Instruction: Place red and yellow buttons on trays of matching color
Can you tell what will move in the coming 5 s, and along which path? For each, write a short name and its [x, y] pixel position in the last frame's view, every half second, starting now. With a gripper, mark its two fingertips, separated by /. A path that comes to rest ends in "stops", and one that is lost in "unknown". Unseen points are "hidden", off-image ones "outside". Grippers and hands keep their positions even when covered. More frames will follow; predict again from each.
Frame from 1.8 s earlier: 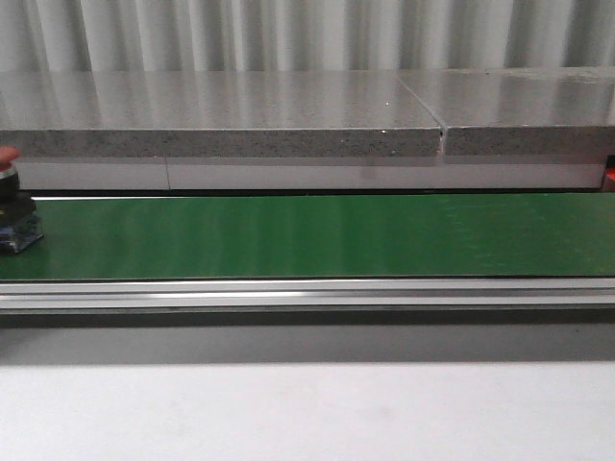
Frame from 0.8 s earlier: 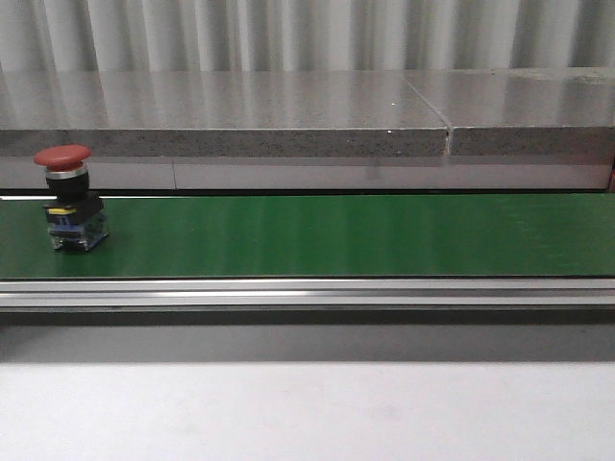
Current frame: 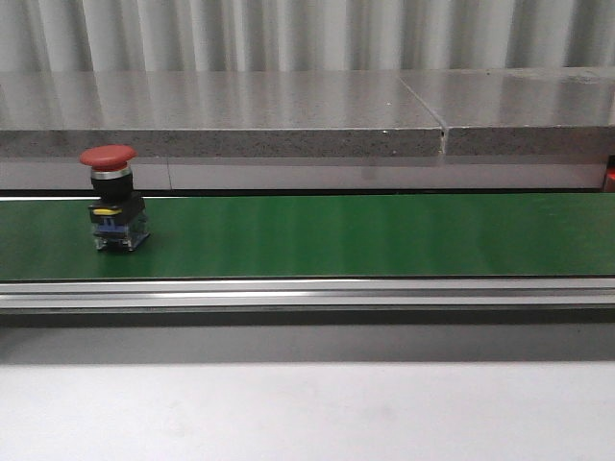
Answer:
red push button: [114, 198] [148, 198] [182, 197] [215, 197] [248, 197] [278, 197] [309, 196] [341, 196] [368, 190] [394, 182] [444, 152]
yellow push button: hidden hidden hidden hidden [2, 217] [8, 200] [29, 196] [57, 195] [91, 195] [125, 194] [159, 194]
robot's right gripper: outside outside outside outside outside outside outside [509, 51]/[572, 49] [417, 121]/[473, 119] [398, 173]/[437, 168] [419, 134]/[450, 132]

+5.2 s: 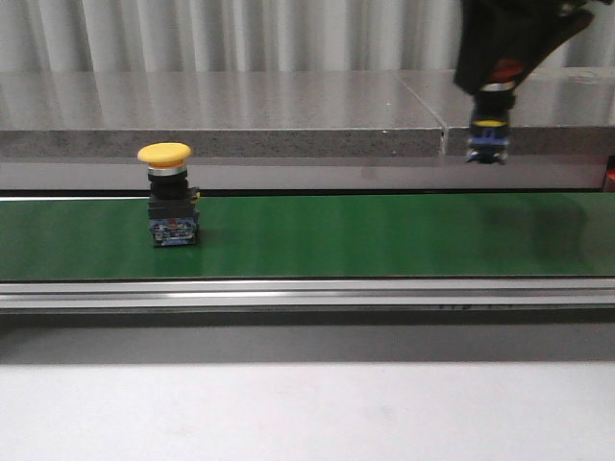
yellow push button: [170, 194] [200, 194] [232, 194] [262, 194] [291, 193] [324, 193] [358, 193] [391, 192] [422, 191] [452, 178] hidden
robot's right gripper: [478, 92]/[511, 91] outside outside outside outside outside outside [523, 75]/[594, 87] [425, 151]/[483, 154] [442, 179]/[474, 178] [567, 124]/[608, 129]

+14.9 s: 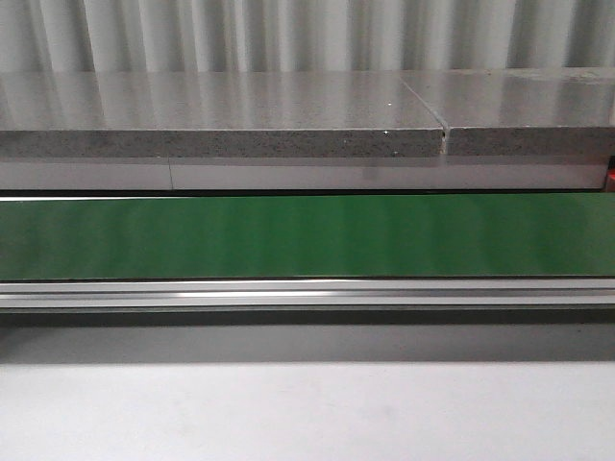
yellow push button: hidden hidden [1, 225] [12, 207] [35, 205] [65, 205] [98, 204] [129, 204] [162, 203] [196, 203] [229, 202]

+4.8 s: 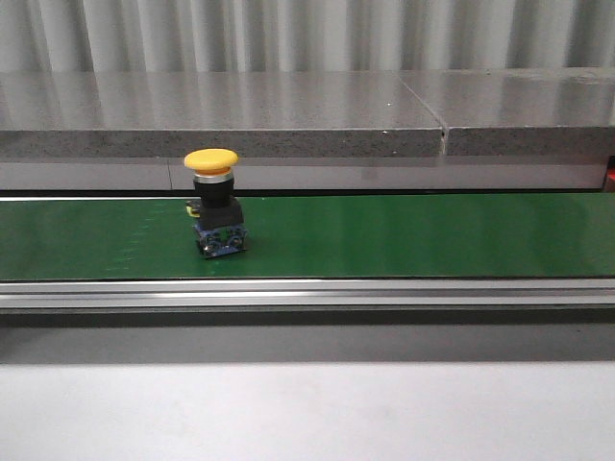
yellow push button: [216, 203] [249, 202] [281, 202] [314, 202] [349, 201] [374, 197] [406, 163] hidden hidden hidden hidden
red push button: hidden hidden [4, 210] [18, 209] [45, 208] [78, 208] [109, 207] [144, 207] [175, 207] [207, 206] [242, 206]
robot's right gripper: outside outside outside [568, 48]/[593, 48] [430, 122]/[483, 118] [379, 198]/[426, 188] [390, 155]/[423, 151] outside outside stops

